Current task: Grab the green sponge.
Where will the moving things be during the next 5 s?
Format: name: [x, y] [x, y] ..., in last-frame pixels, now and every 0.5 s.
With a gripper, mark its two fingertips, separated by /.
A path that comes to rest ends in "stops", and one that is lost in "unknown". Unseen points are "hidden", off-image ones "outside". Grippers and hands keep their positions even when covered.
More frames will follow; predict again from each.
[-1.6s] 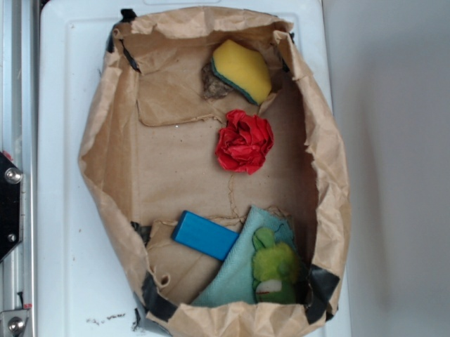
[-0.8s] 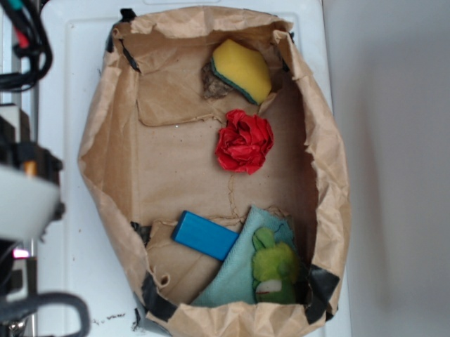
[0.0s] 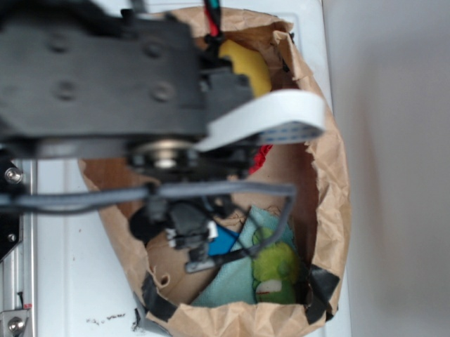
black robot gripper: [186, 193]/[197, 126] [205, 187]/[211, 122] [223, 181]/[225, 118] [232, 170]/[234, 106] [238, 135]/[248, 70] [233, 126]/[249, 63] [225, 126]/[242, 63] [215, 130]/[237, 67] [217, 130]/[242, 67] [221, 130]/[247, 67] [231, 128]/[253, 67]

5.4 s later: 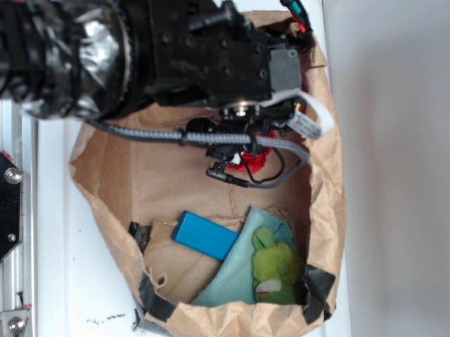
yellow and green sponge: hidden hidden hidden hidden [241, 72] [241, 72] [241, 72] [240, 74] [240, 76] [236, 81] [235, 84]
red crumpled paper: [247, 143] [255, 146] [263, 148] [267, 148] [270, 145] [274, 144] [279, 144] [288, 142] [296, 140] stops
black robot gripper: [229, 125]/[250, 63] [228, 124]/[247, 63] [227, 123]/[244, 62] [224, 123]/[242, 62] [221, 123]/[241, 62] [222, 122]/[243, 61] [226, 119]/[246, 60] [226, 119]/[248, 61] [226, 118]/[250, 62] [226, 113]/[247, 63] [229, 105]/[243, 69]

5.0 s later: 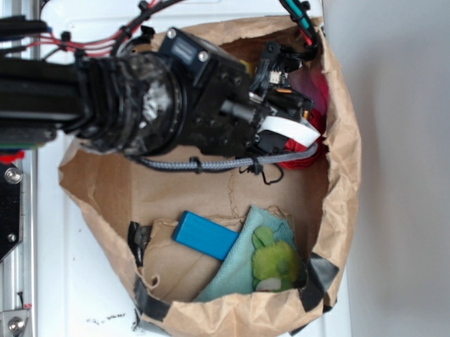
red crumpled paper: [298, 138] [293, 146] [288, 155] [288, 155] [288, 155] [282, 155] stops
black robot gripper: [229, 105]/[243, 69] [240, 108]/[251, 78] [260, 116]/[267, 84] [271, 113]/[278, 80] [260, 125]/[276, 62] [251, 123]/[269, 60] [238, 121]/[253, 58] [235, 120]/[250, 58] [236, 119]/[249, 57] stops

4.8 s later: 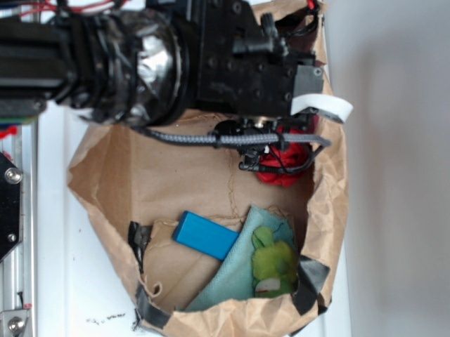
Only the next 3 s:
red crumpled paper: [283, 155] [284, 153] [287, 149] stops
black robot gripper: [241, 117]/[252, 56] [235, 118]/[248, 59] [230, 117]/[244, 63] [227, 114]/[240, 69] [226, 112]/[239, 74] [221, 118]/[234, 81] [213, 128]/[226, 90]

